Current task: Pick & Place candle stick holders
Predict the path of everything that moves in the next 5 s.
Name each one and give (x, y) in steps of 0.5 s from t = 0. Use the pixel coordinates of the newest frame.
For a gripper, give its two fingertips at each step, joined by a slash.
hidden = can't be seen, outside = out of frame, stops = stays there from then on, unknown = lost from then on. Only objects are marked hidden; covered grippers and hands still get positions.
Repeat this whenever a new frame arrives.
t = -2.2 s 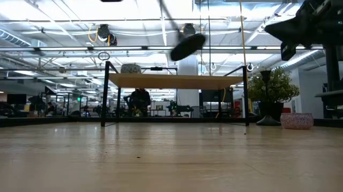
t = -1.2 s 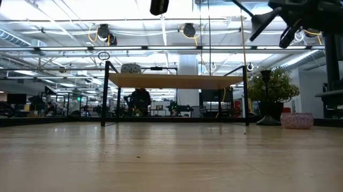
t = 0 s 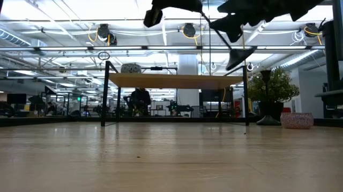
black candlestick holder: (223, 38) (234, 41) (233, 42) (232, 45) (231, 47) (231, 49) (232, 51) (224, 49) (217, 46) (209, 44) (210, 57)
robot's left gripper: (193, 10)/(193, 9) (202, 13)/(203, 13) (201, 15)/(202, 14) (201, 17)/(201, 16) (203, 19)/(203, 18) (203, 19)/(203, 18) (199, 27)/(208, 12) (187, 1)/outside outside outside outside
robot's right gripper: (216, 12)/(209, 27) (208, 23)/(204, 35) (212, 32)/(209, 43) (211, 32)/(208, 39) (210, 32)/(208, 38) (210, 34)/(209, 35) (211, 38)/(211, 38) (211, 22)/(211, 22) (211, 5)/(211, 6) (206, 33)/(206, 33) (206, 48)/(206, 48)

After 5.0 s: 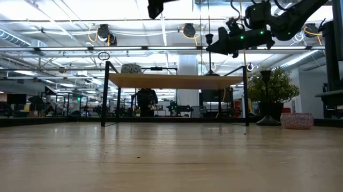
robot's left gripper: outside (163, 8)/outside outside outside outside outside outside (108, 2)/outside (96, 9)/outside stops
robot's right gripper: (206, 48)/(206, 48) (206, 49)/(206, 49) (207, 54)/(207, 54) (206, 54)/(207, 54) (207, 54)/(209, 55) (206, 53)/(210, 55) (204, 52)/(210, 56) (212, 50)/(218, 53) (225, 47)/(231, 50) (244, 51)/(252, 55) (254, 58)/(264, 62)

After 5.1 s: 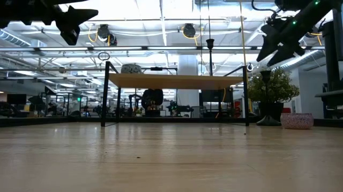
black candlestick holder: (267, 100) (267, 100) (267, 100) (267, 100) (267, 100) (267, 100) (267, 100) (267, 99) (266, 97) (265, 95) (263, 72)
robot's right gripper: (257, 61)/(267, 65) (261, 51)/(272, 57) (265, 59)/(278, 64) (265, 68)/(279, 72) (262, 73)/(275, 76) (261, 66)/(272, 70) (266, 73)/(277, 76) (265, 79)/(272, 80) (266, 80)/(267, 80) (268, 72)/(268, 72) (269, 55)/(269, 55)

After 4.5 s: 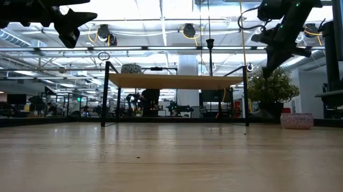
black candlestick holder: (265, 95) (263, 72) (258, 50) (241, 35) (227, 35) (224, 42) (225, 47) (224, 51) stops
robot's right gripper: (268, 72)/(268, 72) (269, 55)/(269, 55) (271, 25)/(271, 25) (257, 8)/(257, 8) (239, 11)/(239, 11) (233, 19)/(233, 19) (234, 24)/(234, 24) (230, 32)/(230, 32) (231, 26)/(231, 26) (234, 25)/(234, 25) (233, 30)/(233, 30)

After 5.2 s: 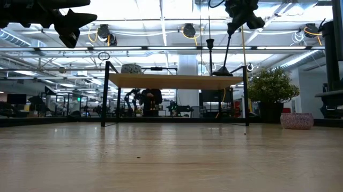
robot's right gripper: (233, 30)/(233, 30) (231, 28)/(231, 28) (232, 28)/(232, 28) (230, 31)/(230, 32) (227, 31)/(227, 32) (229, 31)/(230, 32) (229, 31)/(229, 32) (226, 31)/(227, 32) (224, 31)/(224, 31) (222, 30)/(225, 34) (220, 29)/(223, 34)

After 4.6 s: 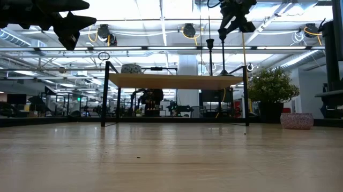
robot's right gripper: (221, 30)/(225, 34) (220, 29)/(223, 34) (226, 16)/(229, 21) outside/(249, 4) outside outside/(270, 2) outside outside outside outside outside

